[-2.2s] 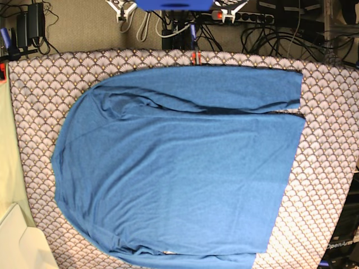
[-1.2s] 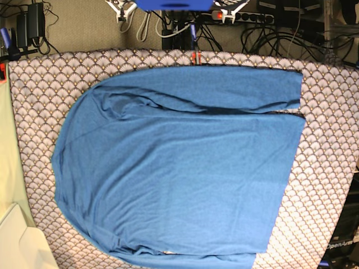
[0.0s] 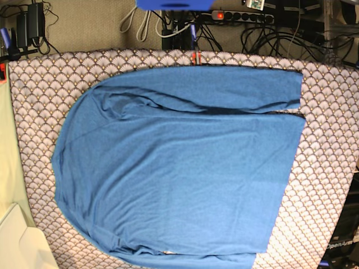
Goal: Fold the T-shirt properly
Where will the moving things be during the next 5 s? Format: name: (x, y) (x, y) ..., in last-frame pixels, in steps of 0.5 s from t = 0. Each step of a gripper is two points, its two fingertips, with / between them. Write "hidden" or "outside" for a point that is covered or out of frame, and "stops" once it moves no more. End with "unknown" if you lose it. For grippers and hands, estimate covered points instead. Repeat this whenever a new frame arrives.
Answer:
robot's left gripper: (244, 4)/(243, 4) (274, 40)/(269, 39) (311, 68)/(289, 68) (313, 79)/(294, 80) (304, 77)/(285, 78) (298, 77)/(287, 77) (295, 80)/(294, 80) stops
robot's right gripper: outside (83, 27)/(81, 28) (88, 55)/(73, 57) (88, 63)/(73, 64) (88, 63)/(73, 65) (88, 63)/(73, 64) (102, 70)/(88, 72) (117, 89)/(102, 91) (121, 80)/(108, 82) (122, 82)/(108, 84) (126, 89)/(112, 92)

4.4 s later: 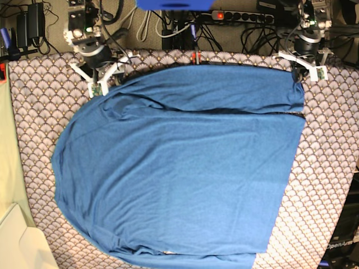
blue long-sleeved T-shirt: (179, 167) (179, 167) (179, 167) (179, 167) (179, 167) (178, 169) (178, 169) (176, 179) (174, 184) stops
robot's left gripper: (294, 80)/(293, 80) (294, 80)/(293, 80) (292, 81)/(291, 81) (292, 81)/(291, 81) (292, 81)/(291, 81) (286, 82)/(285, 82) (288, 94)/(287, 94) (307, 114)/(306, 114) (307, 124)/(307, 124) (309, 139)/(308, 139) (307, 136)/(306, 137)
robot's right gripper: (122, 82)/(108, 84) (126, 89)/(112, 92) (127, 90)/(114, 93) (126, 90)/(113, 92) (127, 89)/(114, 91) (120, 90)/(118, 91) (117, 95)/(115, 96) (117, 107)/(115, 108) (116, 123)/(115, 124) (117, 131)/(115, 131) (123, 141)/(122, 141)

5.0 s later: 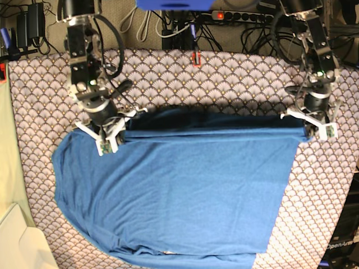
robot's left gripper: (307, 136)/(306, 137) (309, 140)/(308, 140) (309, 143)/(308, 143) (319, 143)/(299, 147) (316, 134)/(293, 139) (305, 126)/(283, 132) (300, 128)/(282, 133) stops
robot's right gripper: (123, 141)/(122, 141) (127, 146)/(126, 147) (127, 149)/(125, 149) (134, 150)/(117, 155) (135, 134)/(117, 139) (132, 128)/(114, 133) (133, 123)/(115, 129) (135, 129)/(118, 135) (134, 125)/(117, 131) (128, 124)/(126, 124) (122, 118)/(120, 119)

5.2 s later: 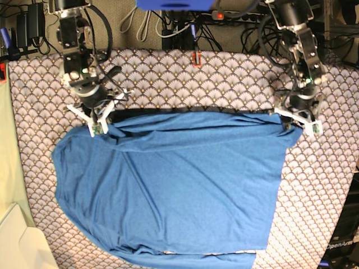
blue long-sleeved T-shirt: (172, 184) (172, 183) (172, 183) (172, 183) (172, 183) (172, 183) (172, 181) (173, 173) (175, 159) (176, 149) (177, 144)
robot's left gripper: (298, 125)/(284, 129) (294, 126)/(290, 127) (292, 124)/(290, 124) (303, 126)/(282, 131) (293, 118)/(273, 124) (275, 123)/(274, 123) (285, 120)/(284, 121) (291, 114)/(290, 114) (299, 93)/(298, 93) (300, 76)/(299, 76) (302, 69)/(301, 69)
robot's right gripper: (112, 120)/(110, 121) (113, 116)/(111, 116) (114, 116)/(112, 116) (114, 116)/(112, 116) (115, 116)/(113, 116) (115, 116)/(113, 116) (116, 116)/(114, 116) (115, 101)/(113, 102) (118, 78)/(116, 79) (115, 66)/(113, 67) (116, 62)/(114, 63)

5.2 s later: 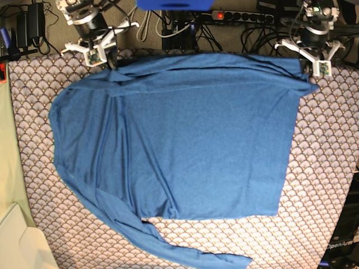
blue long-sleeved T-shirt: (177, 143) (175, 150) (172, 160) (170, 164) stops
robot's left gripper: (304, 72)/(303, 72) (306, 87)/(305, 87) (307, 113)/(306, 113) (310, 127)/(309, 127) (309, 136)/(308, 136) (310, 136)/(309, 136) (309, 135)/(308, 135) (308, 143)/(307, 143) (313, 146)/(304, 147) (325, 143)/(293, 148) (300, 126)/(268, 123)
robot's right gripper: (117, 68)/(115, 68) (116, 78)/(114, 79) (113, 105)/(111, 106) (117, 113)/(115, 114) (117, 128)/(115, 129) (124, 134)/(122, 135) (129, 131)/(127, 132) (124, 137)/(122, 138) (126, 136)/(122, 137) (132, 132)/(117, 140) (126, 126)/(110, 134)

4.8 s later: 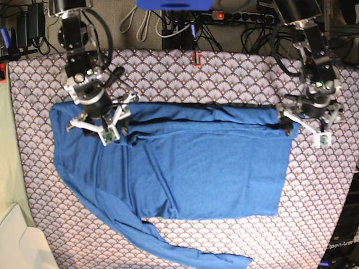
robot's left gripper: (318, 129)/(286, 133) (299, 127)/(267, 124) (295, 121)/(263, 119) (293, 132)/(261, 131) (284, 152)/(253, 154) (296, 134)/(264, 134) (307, 121)/(276, 124) (300, 119)/(270, 123) stops
robot's right gripper: (126, 131)/(110, 139) (126, 127)/(110, 134) (126, 127)/(110, 134) (126, 126)/(110, 134) (125, 126)/(109, 134) (125, 122)/(109, 130) (125, 122)/(110, 130) (107, 122)/(91, 128) (134, 115)/(132, 116) (131, 125)/(131, 125) (119, 165)/(118, 166)

